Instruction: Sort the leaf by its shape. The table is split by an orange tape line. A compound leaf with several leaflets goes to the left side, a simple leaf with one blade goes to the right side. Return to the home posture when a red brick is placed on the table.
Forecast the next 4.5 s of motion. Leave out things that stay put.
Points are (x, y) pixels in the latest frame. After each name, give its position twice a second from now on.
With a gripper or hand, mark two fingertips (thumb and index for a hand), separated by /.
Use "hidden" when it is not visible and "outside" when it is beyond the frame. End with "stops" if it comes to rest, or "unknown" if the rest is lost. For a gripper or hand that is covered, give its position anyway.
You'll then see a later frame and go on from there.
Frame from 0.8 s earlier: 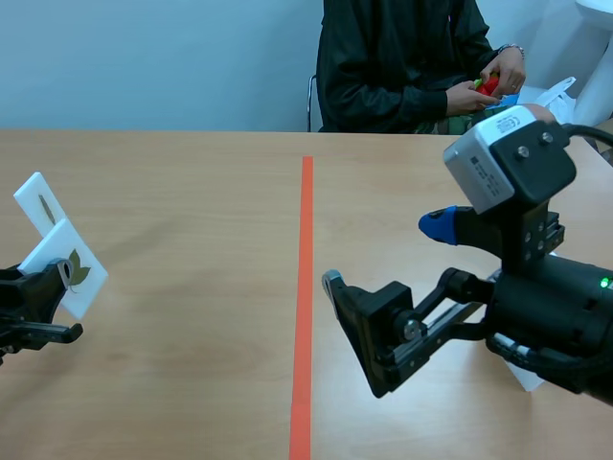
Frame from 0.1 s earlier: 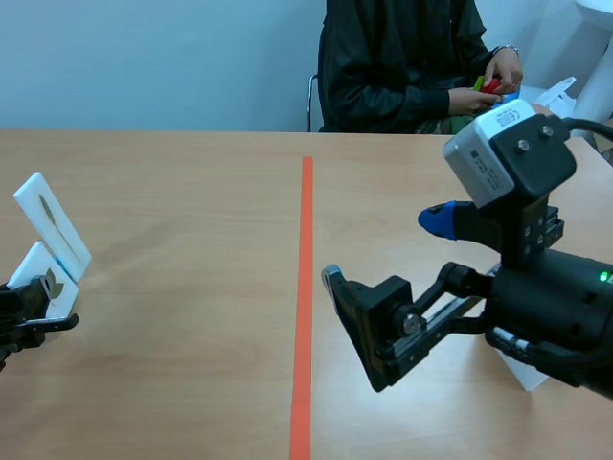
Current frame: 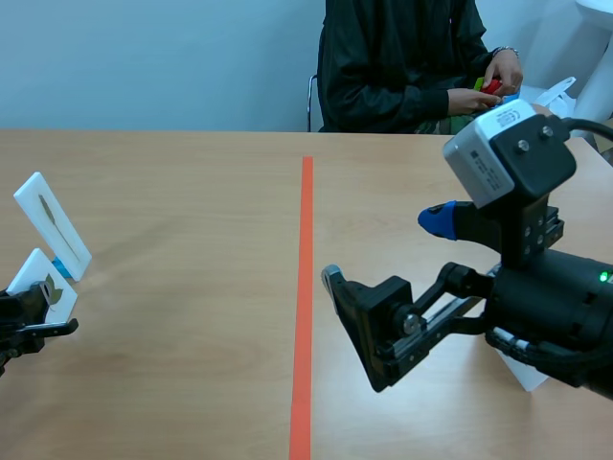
red and green toy brick stack: (488, 87) (488, 86) (488, 85) (485, 84) (483, 83) (401, 145) (329, 224) (309, 319) stops
hand on the left: (481, 92)/(501, 99) (482, 93)/(500, 98) (482, 92)/(499, 97) (477, 85)/(501, 95) (472, 78)/(502, 93) (377, 131)/(426, 141) (295, 206)/(358, 207) (273, 286)/(345, 290) (355, 193)/(410, 200) (486, 80)/(494, 69)
hand on the right: (486, 84)/(495, 93) (482, 77)/(498, 90) (478, 71)/(500, 88) (474, 72)/(496, 87) (470, 74)/(492, 85) (477, 84)/(480, 95) (483, 94)/(469, 105) (482, 101)/(470, 110) (480, 102)/(468, 109) (478, 100)/(463, 105)
robot's left gripper: (32, 286)/(33, 286) (11, 290)/(53, 284) outside/(62, 213) (57, 226)/(138, 263) (112, 233)/(194, 267) (129, 247)/(209, 284) stops

